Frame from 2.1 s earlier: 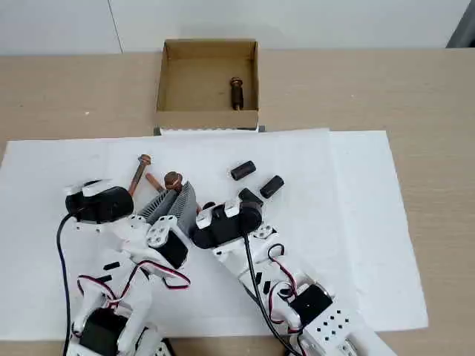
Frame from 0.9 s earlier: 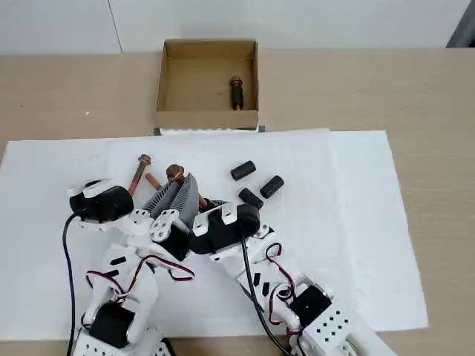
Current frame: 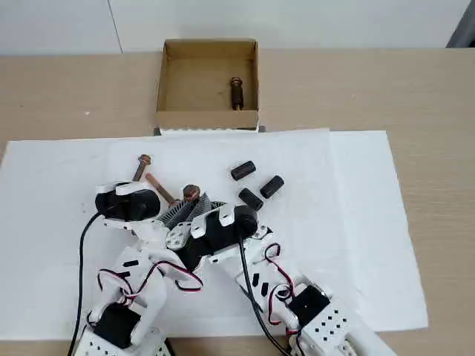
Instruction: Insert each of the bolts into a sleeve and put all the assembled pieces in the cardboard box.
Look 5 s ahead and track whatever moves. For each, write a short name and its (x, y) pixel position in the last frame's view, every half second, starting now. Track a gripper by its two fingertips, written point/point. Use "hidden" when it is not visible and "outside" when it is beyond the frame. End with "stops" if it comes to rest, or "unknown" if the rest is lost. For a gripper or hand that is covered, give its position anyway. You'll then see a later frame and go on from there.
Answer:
copper-coloured bolt: (203, 205) (206, 208) (207, 209) (208, 210) (210, 211) (216, 185) (226, 146) (235, 107) (236, 92) hidden hidden
black sleeve: hidden hidden (209, 210) (210, 210) (210, 211) (216, 185) (226, 147) (236, 109) (237, 93) hidden hidden
left gripper: (194, 197)/(205, 193) (193, 198)/(221, 196) (188, 194)/(227, 196) (177, 186)/(214, 189) (167, 178)/(202, 183) (157, 182)/(186, 186) (147, 190)/(167, 192) (137, 199)/(148, 199) (134, 202)/(142, 202) stops
right gripper: (204, 214)/(215, 203) (204, 214)/(214, 202) (203, 213)/(213, 201) (203, 213)/(213, 201) (203, 213)/(213, 200) (210, 188)/(221, 177) (220, 150)/(232, 143) (230, 113)/(244, 108) (224, 90)/(239, 87) (219, 89)/(234, 85) (220, 97)/(235, 94)

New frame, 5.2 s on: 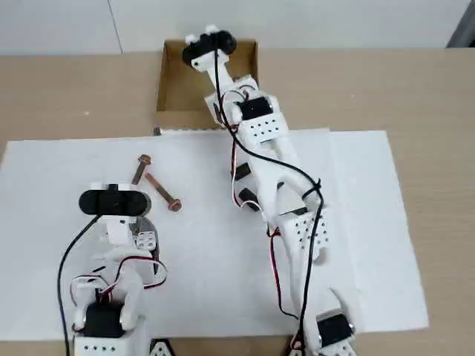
black sleeve: (251, 200) (251, 200) (251, 200) (251, 200) (251, 200) (251, 200) hidden hidden hidden (263, 171) (286, 189)
left gripper: (134, 202)/(142, 202) (134, 202)/(142, 202) (134, 202)/(142, 202) (134, 202)/(142, 202) (134, 202)/(142, 202) (134, 202)/(142, 202) (134, 202)/(142, 202) (134, 202)/(142, 202) (134, 202)/(142, 202) (133, 195)/(141, 195) (128, 180)/(139, 180)
right gripper: (220, 100)/(235, 96) (220, 98)/(240, 92) (226, 103)/(245, 96) (233, 157)/(252, 147) (239, 189)/(257, 177) (241, 205)/(259, 190) (243, 208)/(259, 191) (242, 201)/(253, 189) (242, 184)/(255, 174) (256, 177)/(272, 171) (278, 194)/(295, 191)

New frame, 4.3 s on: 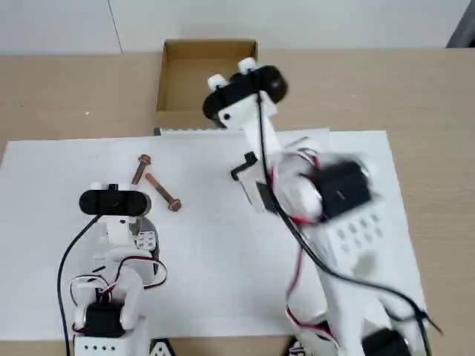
copper-coloured bolt: (137, 177) hidden hidden hidden (137, 177) (137, 177) (136, 177) (135, 167) (133, 143) (133, 148) (126, 173)
black sleeve: (254, 164) (277, 182) (300, 200) (312, 210) (310, 208) (310, 208) (310, 208) (311, 206) (313, 200) (317, 200) (319, 200)
left gripper: (134, 202)/(142, 202) (130, 186)/(140, 186) (125, 170)/(137, 170) (119, 161)/(137, 162) (117, 163)/(142, 166) (126, 167)/(148, 172) (129, 167)/(146, 172) (130, 157)/(141, 161) (129, 133)/(140, 136) (128, 138)/(140, 140) (122, 164)/(134, 166)
right gripper: (248, 170)/(263, 162) (269, 187)/(286, 183) (291, 205)/(309, 203) (302, 214)/(321, 215) (301, 213)/(319, 214) (301, 213)/(319, 214) (301, 213)/(319, 214) (301, 210)/(320, 212) (303, 204)/(323, 206) (305, 201)/(326, 205) (307, 200)/(327, 204)

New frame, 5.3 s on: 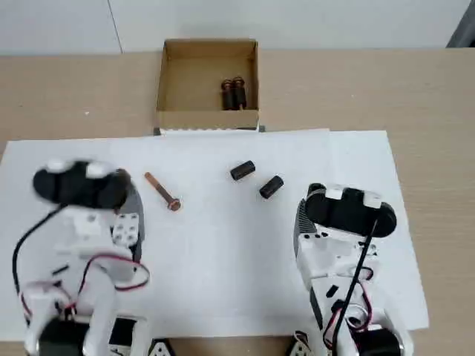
copper-coloured bolt: (122, 190) (126, 202) (165, 196) (181, 183) (196, 191) (206, 200) (215, 210) (220, 215) (223, 222) (231, 222) (241, 217)
black sleeve: (316, 195) (264, 197) (223, 211) (221, 218) (221, 220) hidden hidden hidden (223, 223) hidden hidden
left gripper: (119, 179)/(131, 180) (120, 194)/(134, 191) (152, 185)/(165, 179) (166, 174)/(180, 168) (185, 179)/(199, 174) (195, 190)/(208, 186) (205, 201)/(217, 198) (209, 207)/(222, 204) (207, 208)/(235, 212) (192, 202)/(224, 209) (169, 193)/(191, 197)
right gripper: (304, 199)/(324, 201) (255, 202)/(273, 198) (216, 218)/(231, 207) (214, 225)/(228, 214) (215, 226)/(227, 214) (215, 226)/(227, 214) (215, 226)/(227, 214) (215, 227)/(227, 215) (215, 227)/(228, 215) (222, 225)/(235, 214) (233, 222)/(247, 213)

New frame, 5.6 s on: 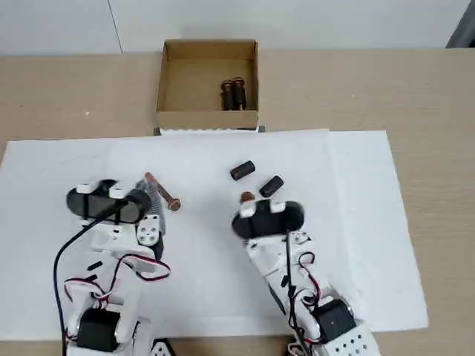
copper-coloured bolt: (254, 210) hidden (249, 139) (217, 89) (201, 73) (202, 92) (195, 99) stops
black sleeve: hidden hidden (252, 148) (220, 99) (205, 77) hidden (206, 109) stops
left gripper: (142, 182)/(152, 182) (133, 195)/(141, 195) (128, 200)/(137, 200) stops
right gripper: (246, 218)/(261, 211) (252, 189)/(269, 185) (243, 151)/(260, 146) (212, 104)/(229, 98) (195, 73)/(212, 68) (195, 78)/(216, 71) (205, 92)/(228, 82) (225, 121)/(248, 117) (234, 140)/(257, 140) (242, 157)/(265, 160) (251, 171)/(273, 178)

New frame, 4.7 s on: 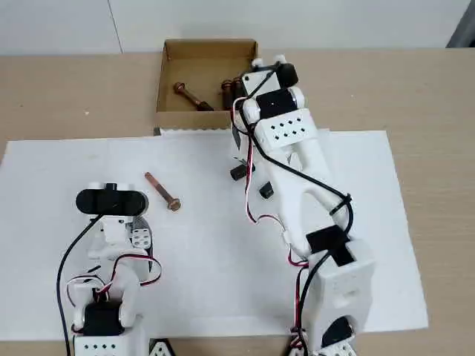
black sleeve: (272, 187) (272, 187) (272, 187) (271, 181) (270, 172) hidden (295, 194) (302, 210) (303, 215) (307, 214) (311, 214)
left gripper: (129, 201)/(138, 201) (129, 201)/(138, 201) (129, 201)/(138, 201) (129, 201)/(138, 201) (129, 201)/(138, 201) (129, 201)/(138, 201) (128, 200)/(137, 200) (115, 200)/(125, 199) (106, 181)/(118, 177) (108, 192)/(123, 186) (113, 212)/(131, 205)
right gripper: (246, 164)/(269, 168) (254, 177)/(276, 185) (258, 182)/(281, 190) (263, 177)/(279, 186) (263, 167)/(278, 177) (266, 128)/(283, 133) (286, 197)/(304, 199) (292, 211)/(310, 215) (293, 216)/(312, 220) (296, 215)/(315, 221) (300, 214)/(319, 220)

